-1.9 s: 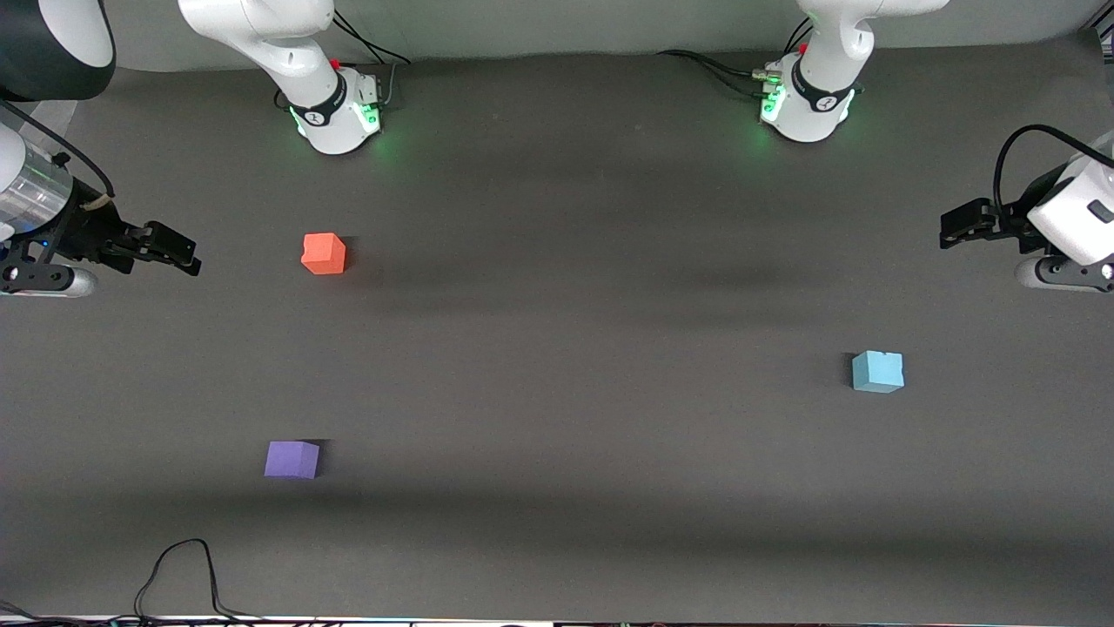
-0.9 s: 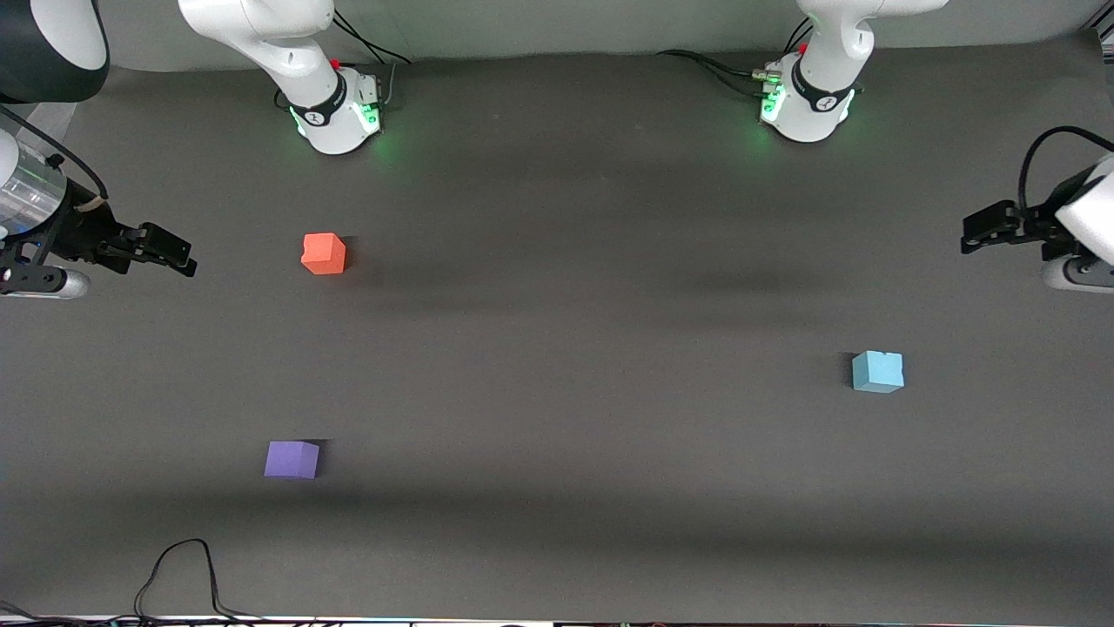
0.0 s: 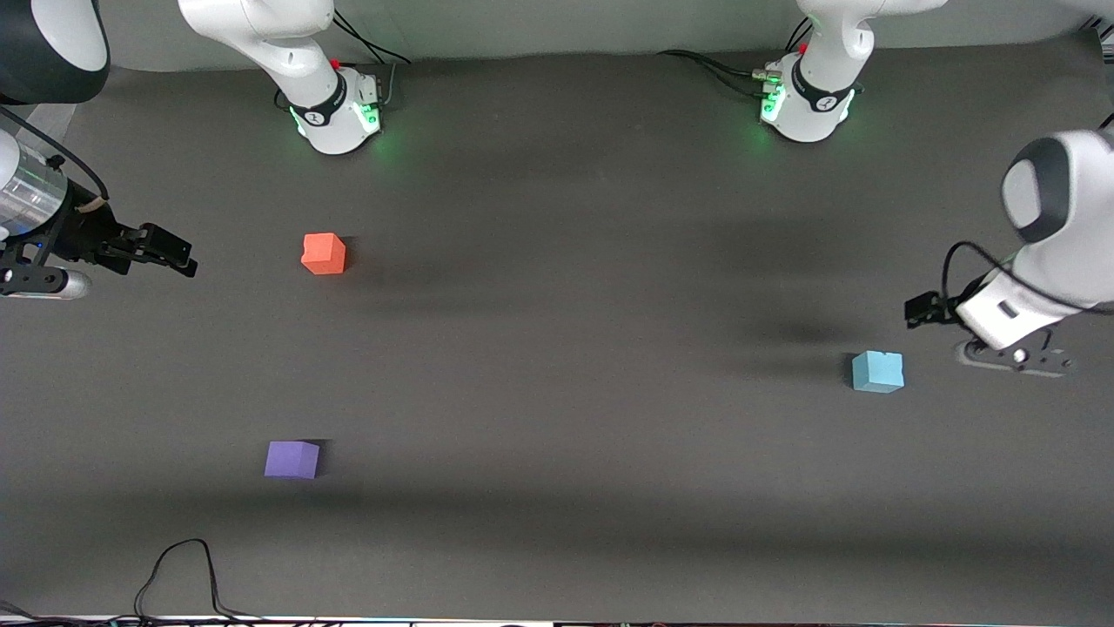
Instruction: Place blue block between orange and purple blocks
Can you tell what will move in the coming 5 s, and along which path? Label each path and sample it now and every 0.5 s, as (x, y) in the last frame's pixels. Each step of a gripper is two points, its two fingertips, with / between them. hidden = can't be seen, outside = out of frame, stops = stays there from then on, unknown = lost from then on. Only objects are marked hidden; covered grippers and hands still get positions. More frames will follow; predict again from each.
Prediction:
light blue block: (877, 371) (877, 371) (877, 371) (878, 372) (880, 375) (901, 356) (804, 329) hidden hidden (578, 313) (578, 313)
robot's left gripper: (913, 323)/(974, 330) (875, 370)/(928, 377) (863, 374)/(913, 381) (864, 380)/(899, 385) (868, 384)/(898, 388) (897, 370)/(929, 372) (805, 338)/(838, 336) (638, 316)/(670, 315) (566, 321)/(592, 323) (556, 319)/(595, 322) (599, 325)/(652, 327)
robot's right gripper: (131, 269)/(192, 271) (131, 269)/(192, 271) (131, 269)/(192, 271) (131, 269)/(192, 271) (131, 269)/(192, 271) (131, 269)/(192, 271) (131, 269)/(192, 271) (140, 269)/(199, 270) (142, 270)/(201, 271) (185, 265)/(245, 263) (314, 272)/(374, 268)

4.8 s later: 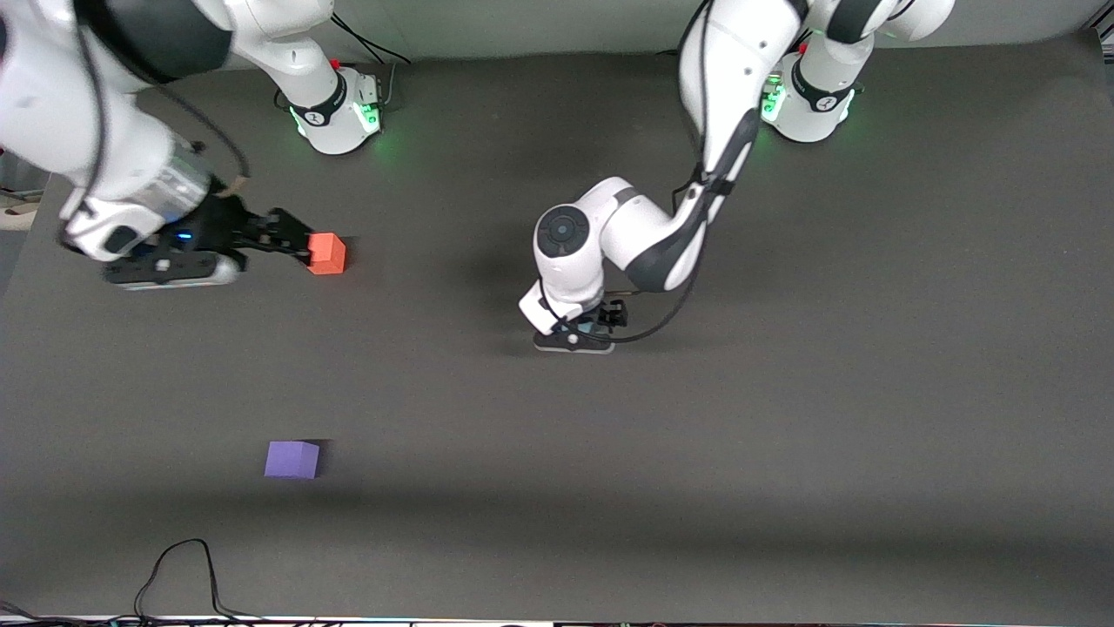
light blue block: (578, 313) (578, 313) (578, 313) (578, 313) (578, 313) (570, 318) (502, 335) (391, 345) (332, 344) (297, 344) (304, 347)
robot's left gripper: (562, 326)/(609, 328) (704, 333)/(765, 335) (889, 334)/(955, 336) (956, 292)/(1026, 295) (951, 276)/(1021, 280) (939, 262)/(1011, 267) stops
robot's right gripper: (250, 265)/(311, 261) (392, 281)/(450, 277) (517, 282)/(568, 281) (551, 301)/(597, 302) (555, 309)/(598, 310) (562, 316)/(590, 316) (491, 331)/(524, 332) (344, 336)/(379, 337) (254, 339)/(285, 337) (291, 345)/(317, 342) (295, 348)/(322, 345)

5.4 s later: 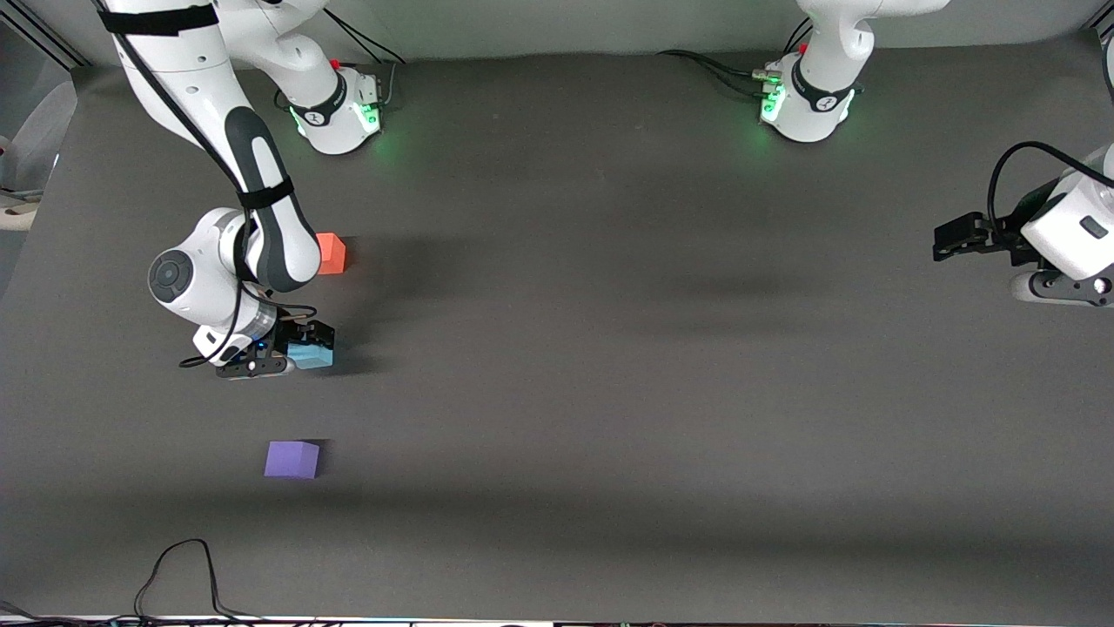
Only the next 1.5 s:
robot's right gripper: (287, 349)/(329, 345) (276, 355)/(319, 350) (197, 349)/(245, 339) (182, 317)/(241, 308)

